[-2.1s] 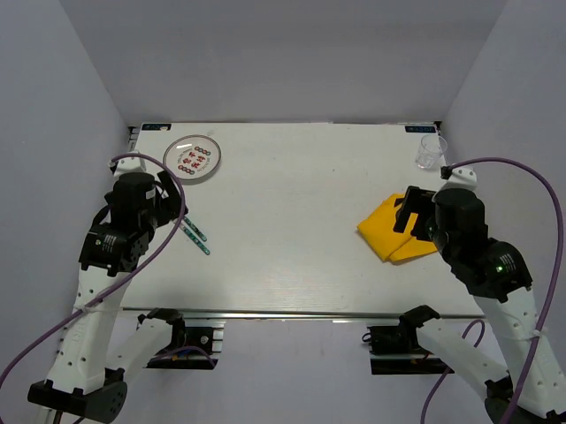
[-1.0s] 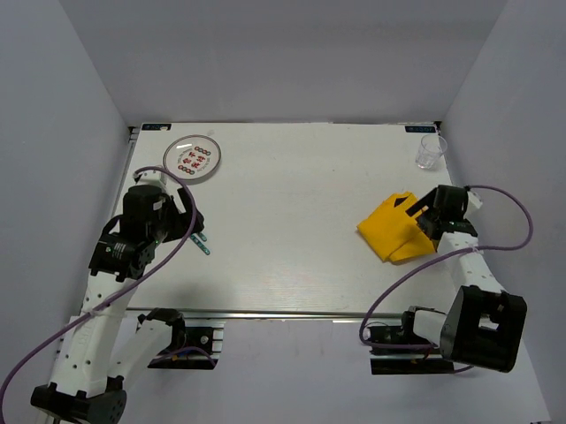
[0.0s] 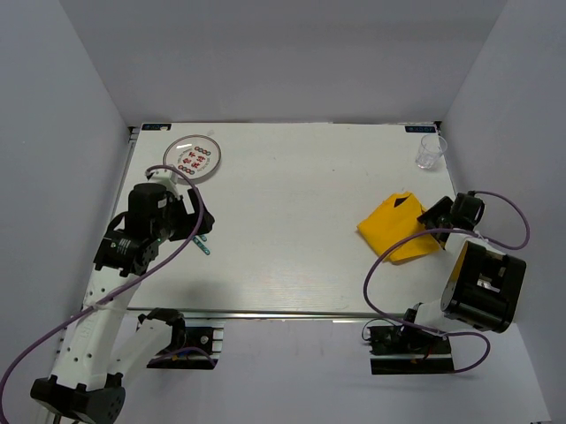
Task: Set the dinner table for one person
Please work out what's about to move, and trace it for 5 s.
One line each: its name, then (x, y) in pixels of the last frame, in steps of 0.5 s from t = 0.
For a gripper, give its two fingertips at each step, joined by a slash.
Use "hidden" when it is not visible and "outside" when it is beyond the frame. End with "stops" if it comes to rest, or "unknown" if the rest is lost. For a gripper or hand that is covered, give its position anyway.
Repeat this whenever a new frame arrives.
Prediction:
yellow Pikachu placemat: (397, 228) (397, 228) (392, 227) (382, 228) (363, 245) (362, 249) (351, 233) (347, 227) stops
robot's left gripper: (184, 224)/(213, 218) (186, 224)/(215, 219) (186, 224)/(215, 219) (191, 219)/(220, 214) (218, 209)/(243, 204) (252, 219)/(274, 218) (263, 221)/(284, 219) (275, 224)/(297, 219) (305, 208)/(322, 205) (309, 219)/(318, 219) (316, 220)/(316, 220)
robot's right gripper: (421, 217)/(432, 228) (422, 213)/(432, 224) (422, 207)/(422, 207) (350, 220)/(350, 220) (324, 211)/(337, 210) (379, 249)/(399, 270) (351, 219)/(373, 233) (360, 239)/(382, 252) (359, 251)/(381, 263) (362, 252)/(385, 265) (351, 267)/(371, 279)

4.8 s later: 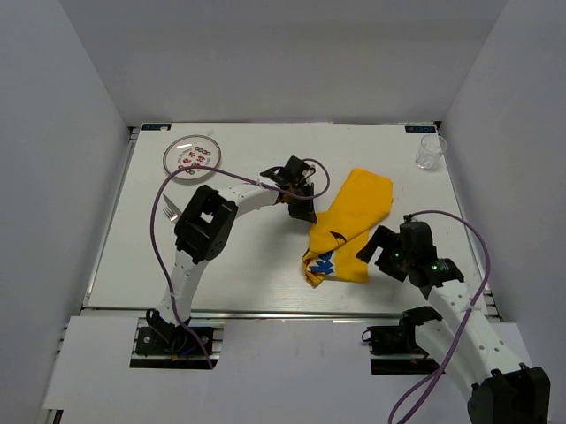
yellow Pikachu placemat: (347, 227) (346, 226) (346, 225) (333, 188) (323, 207) (320, 153) (318, 144) (302, 180) stops
robot's left gripper: (316, 221)/(316, 221) (313, 216)/(313, 216) (315, 206)/(315, 206) (260, 154)/(260, 154) (211, 137)/(211, 137) (244, 80)/(244, 80) (228, 159)/(236, 155) (222, 194)/(248, 183) (255, 199)/(279, 193) (258, 213)/(282, 206) (255, 207)/(280, 200)
robot's right gripper: (358, 255)/(380, 267) (353, 268)/(360, 272) (361, 272)/(361, 272) (409, 189)/(409, 189) (429, 170)/(429, 170) (407, 115)/(407, 115) (393, 156)/(406, 161) (375, 181)/(398, 192) (338, 186)/(362, 190) (347, 190)/(371, 193) (349, 183)/(373, 187)

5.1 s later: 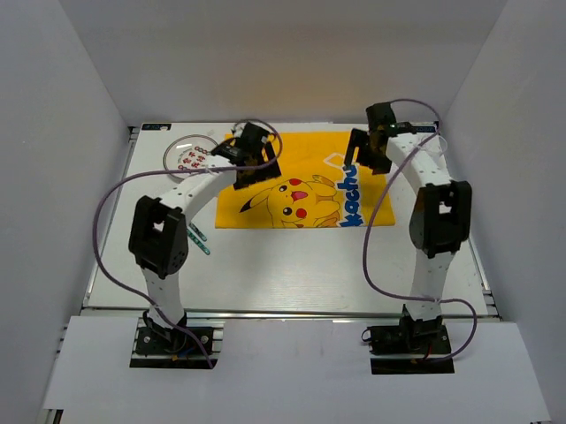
white plate with red characters: (192, 158) (192, 158) (192, 158) (194, 158) (203, 153) (204, 144) (246, 162) (287, 179) (302, 175) (309, 175) (309, 176)
robot's left gripper: (247, 185)/(273, 176) (177, 164)/(195, 144) (177, 178)/(190, 160) (178, 187)/(190, 171) (184, 169)/(184, 169) (178, 143)/(178, 143) (258, 151)/(258, 151) (267, 187)/(267, 187) (275, 165)/(275, 165) (282, 178)/(282, 178) (276, 182)/(283, 174)
robot's right gripper: (347, 167)/(372, 173) (326, 203)/(343, 206) (326, 222)/(336, 218) (327, 225)/(337, 222) (328, 227)/(339, 225) (330, 227)/(344, 226) (354, 206)/(376, 212) (356, 210)/(378, 216) (355, 216)/(377, 222) (355, 215)/(378, 221) (353, 210)/(375, 217)

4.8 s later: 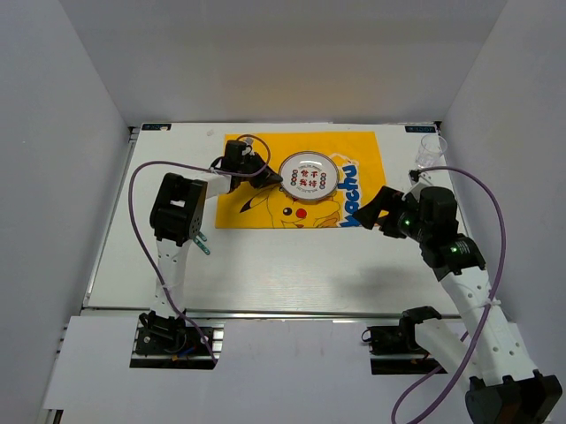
clear drinking glass: (431, 152) (431, 152) (431, 152) (431, 152) (426, 152) (415, 146) (371, 133) (362, 135) stops
robot's left gripper: (281, 179)/(281, 179) (262, 171)/(279, 157) (223, 196)/(248, 187) (218, 206)/(243, 200) (219, 207)/(245, 202) (219, 207)/(245, 202) (217, 209)/(243, 203) (217, 209)/(243, 203) (217, 209)/(243, 203) (198, 216)/(224, 205) (180, 223)/(201, 206)
robot's right gripper: (354, 213)/(376, 219) (361, 198)/(383, 211) (427, 127)/(442, 149) (435, 130)/(448, 151) (427, 154)/(437, 170) (428, 159)/(428, 159) (382, 127)/(382, 127) (373, 137)/(373, 137) (367, 134)/(381, 143) (373, 91)/(394, 106) (348, 158)/(370, 167)

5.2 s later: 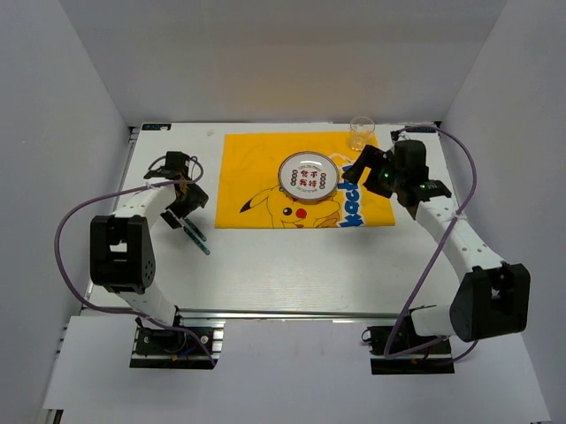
green-handled knife: (186, 218) (186, 218) (186, 218) (190, 213) (196, 195) (255, 173) (332, 179) (362, 186) stops
robot's left gripper: (181, 225)/(201, 208) (185, 220)/(204, 203) (187, 225)/(203, 210) (194, 219)/(196, 218) (196, 208)/(196, 208) (252, 175)/(252, 175) (342, 182)/(342, 182) (365, 197)/(365, 197) stops
robot's right gripper: (344, 175)/(366, 183) (349, 167)/(371, 174) (349, 169)/(371, 175) (350, 168)/(372, 174) (352, 166)/(375, 172) (362, 160)/(386, 168) (384, 142)/(410, 151) (390, 155)/(416, 164) (387, 171)/(414, 178) (384, 173)/(410, 179) (383, 174)/(409, 181)

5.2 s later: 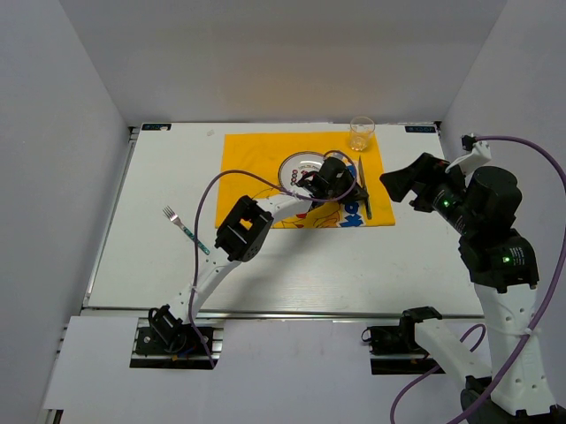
green-handled fork: (187, 231) (187, 231) (187, 231) (187, 231) (186, 231) (184, 234) (197, 198) (235, 191) (250, 194) stops
robot's left gripper: (365, 197)/(368, 195) (363, 197)/(373, 191) (330, 177)/(355, 168) (180, 224)/(199, 203) (176, 239)/(189, 222) (184, 236)/(184, 236) (197, 172)/(198, 172) (247, 194)/(248, 194) (250, 195)/(251, 195) stops
robot's right gripper: (383, 175)/(409, 181) (382, 175)/(408, 181) (384, 171)/(410, 176) (375, 174)/(400, 179) (373, 174)/(397, 179) (372, 173)/(396, 178) (371, 174)/(395, 179) (369, 178)/(394, 181) stops

